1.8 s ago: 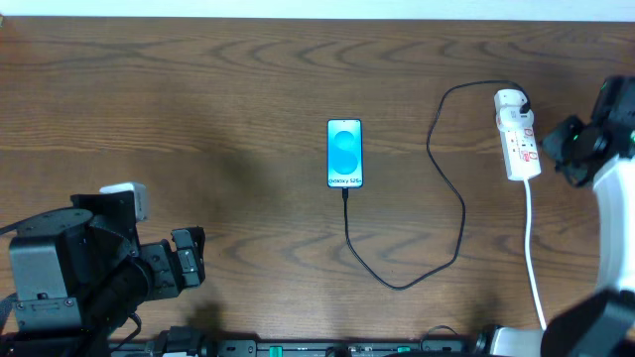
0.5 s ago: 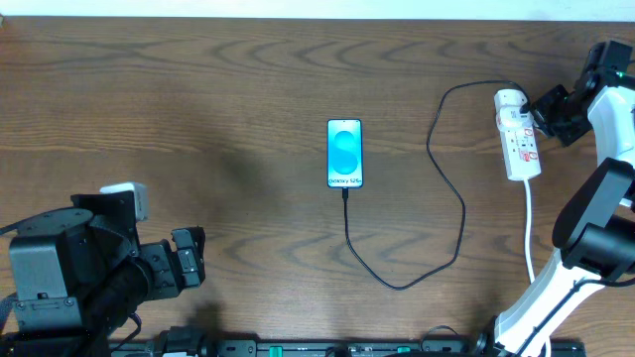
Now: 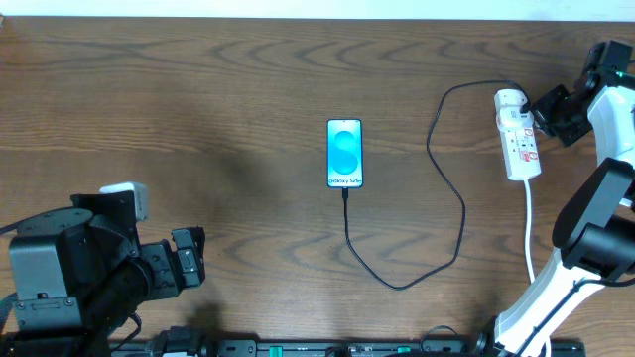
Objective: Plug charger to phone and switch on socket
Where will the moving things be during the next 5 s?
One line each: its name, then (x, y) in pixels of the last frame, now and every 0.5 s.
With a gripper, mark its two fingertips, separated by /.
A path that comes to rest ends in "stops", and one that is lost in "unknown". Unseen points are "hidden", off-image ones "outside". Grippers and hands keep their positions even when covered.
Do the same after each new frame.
robot's left gripper: (139, 241)/(201, 234) (139, 241)/(201, 234) (139, 241)/(201, 234) (139, 241)/(201, 234) (139, 241)/(201, 234) (136, 249)/(199, 242) stops
robot's right gripper: (540, 124)/(540, 124) (529, 130)/(529, 130) (532, 128)/(532, 128) (527, 131)/(527, 131) (523, 130)/(523, 130) outside (543, 115)/(543, 115) (538, 125)/(538, 125) (533, 128)/(533, 128) stops

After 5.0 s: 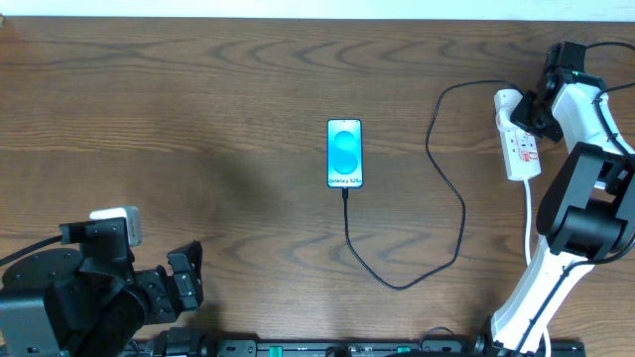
robot's right gripper: (530, 127)/(530, 127) (509, 136)/(509, 136) (523, 133)/(523, 133) (535, 127)/(535, 127) (536, 124)/(536, 124) (532, 128)/(532, 128) stops

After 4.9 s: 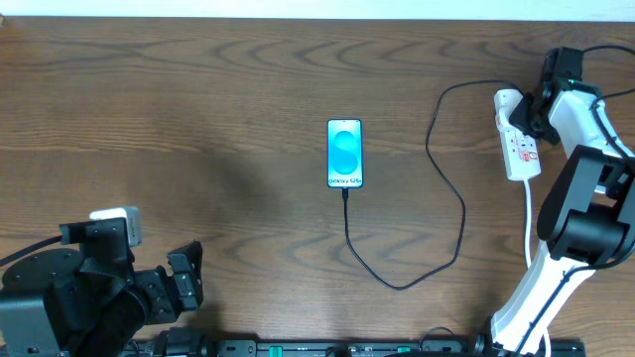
robot's right gripper: (528, 128)/(528, 128) (528, 127)/(528, 127) (507, 134)/(507, 134) (464, 134)/(464, 134) (534, 100)/(540, 104) (534, 139)/(534, 139) (537, 133)/(537, 133) (532, 138)/(532, 138) (536, 128)/(536, 128) (536, 125)/(536, 125) (530, 130)/(530, 130)

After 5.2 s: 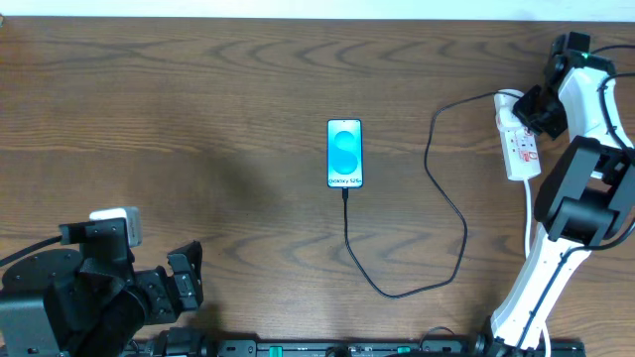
robot's left gripper: (134, 253)/(198, 247) (134, 253)/(198, 247) (134, 253)/(198, 248) (134, 253)/(198, 248) (134, 253)/(198, 248) (129, 269)/(195, 265) (115, 352)/outside outside outside outside (101, 355)/(175, 355)
robot's right gripper: (529, 130)/(529, 130) (528, 130)/(528, 130) (527, 131)/(527, 131) (495, 140)/(495, 140) (543, 134)/(543, 134) outside outside outside outside outside outside

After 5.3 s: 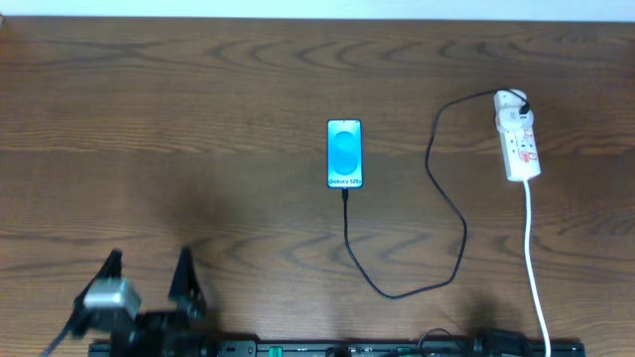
robot's left gripper: (122, 249)/(186, 246) (146, 202)/(202, 200) (163, 202)/(213, 199) (165, 206)/(214, 203) (165, 207)/(214, 203) (171, 204)/(221, 203) stops

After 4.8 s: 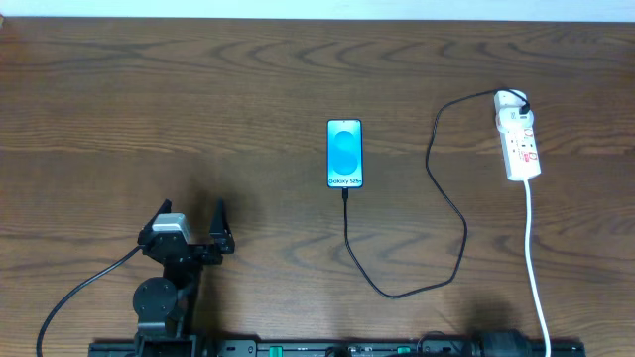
robot's right gripper: outside (574, 206)/(611, 217) (510, 186)/(545, 194) (482, 194)/(518, 210) (482, 194)/(518, 210) (471, 199)/(521, 206) stops

